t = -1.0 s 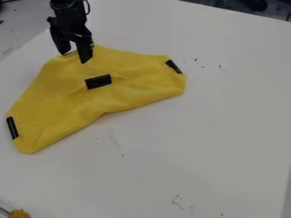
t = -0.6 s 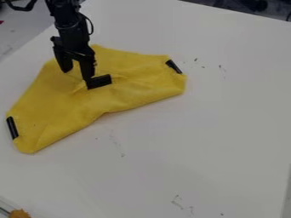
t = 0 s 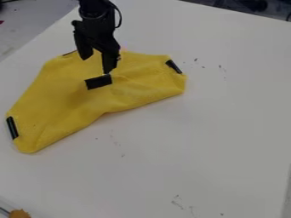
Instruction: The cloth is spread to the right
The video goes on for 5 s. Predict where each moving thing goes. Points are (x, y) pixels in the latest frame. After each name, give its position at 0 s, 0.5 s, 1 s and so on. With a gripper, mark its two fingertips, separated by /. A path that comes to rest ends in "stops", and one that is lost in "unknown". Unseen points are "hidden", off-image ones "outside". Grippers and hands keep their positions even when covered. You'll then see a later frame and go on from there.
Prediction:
yellow cloth with black tape: (91, 95) (91, 95) (91, 95) (91, 95) (91, 96) (92, 98) (94, 104) (95, 107) (96, 110) stops
black robot gripper: (85, 59)/(107, 73) (90, 71)/(111, 85) (92, 84)/(110, 94) (97, 86)/(102, 88) (103, 91)/(107, 94) (114, 104)/(119, 107) (124, 133)/(129, 137) (129, 145)/(134, 148) (134, 156)/(142, 162) (136, 155)/(160, 178) (149, 145)/(178, 172)

